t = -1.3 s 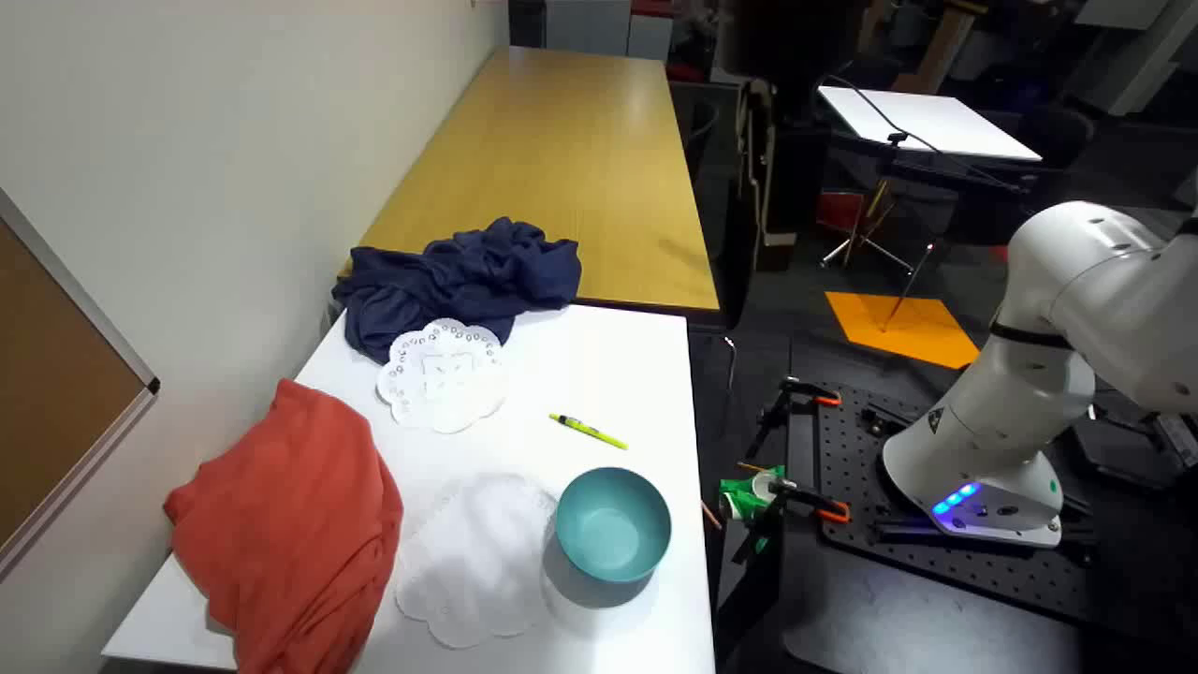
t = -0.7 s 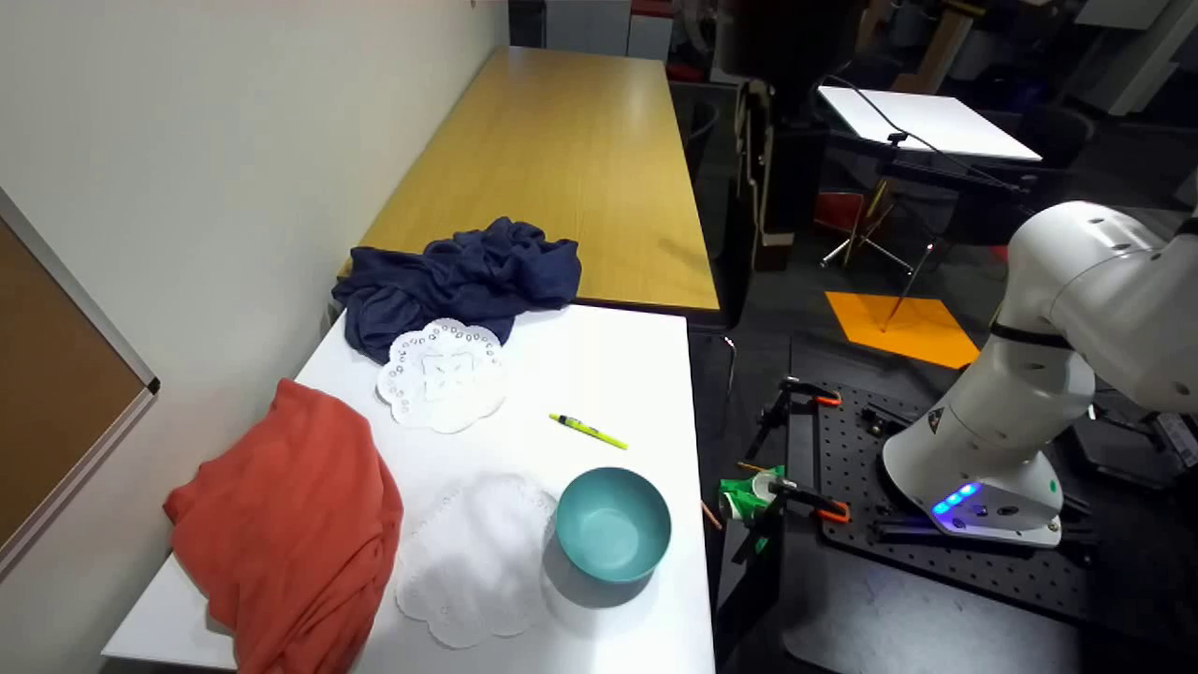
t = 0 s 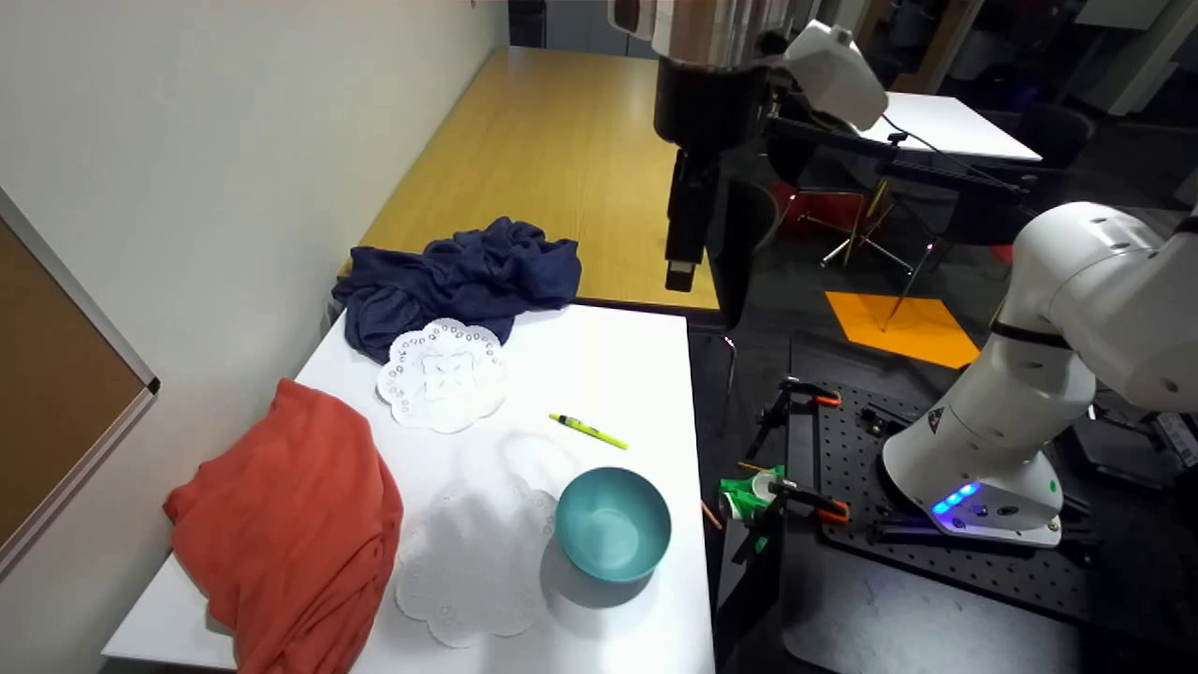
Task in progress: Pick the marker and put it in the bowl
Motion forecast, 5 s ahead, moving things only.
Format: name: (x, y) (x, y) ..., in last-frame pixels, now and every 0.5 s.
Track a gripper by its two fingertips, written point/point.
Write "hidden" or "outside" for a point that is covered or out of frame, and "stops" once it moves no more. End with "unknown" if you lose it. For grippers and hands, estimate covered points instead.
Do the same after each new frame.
gripper: (681, 232)/(675, 285) (663, 265)/(647, 309) (658, 307)/(639, 346) (645, 347)/(626, 385) (630, 365)/(606, 398) (627, 365)/(604, 399) (615, 373)/(592, 406) (607, 387)/(584, 420) (597, 399)/(575, 434) (590, 407)/(572, 436) (582, 418)/(576, 427)

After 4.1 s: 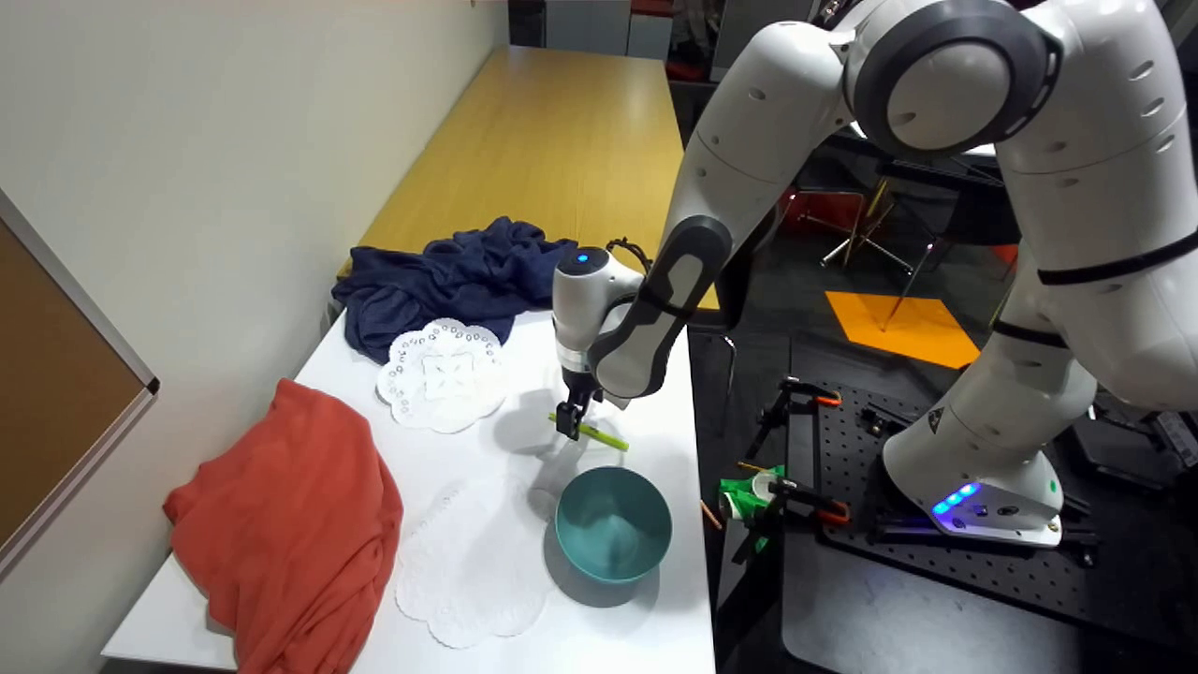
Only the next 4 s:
yellow-green marker: (588, 431) (588, 431) (588, 431) (584, 427) (576, 417) (581, 424) (590, 461) (598, 482) (596, 521)
gripper: (596, 401)/(574, 435) (589, 409)/(573, 435) (580, 419)/(576, 425) (574, 419)/(570, 425) (563, 404)/(559, 411) (567, 412)/(563, 420) (574, 453)/(573, 463) (582, 476)/(584, 487) (584, 488)/(590, 506)

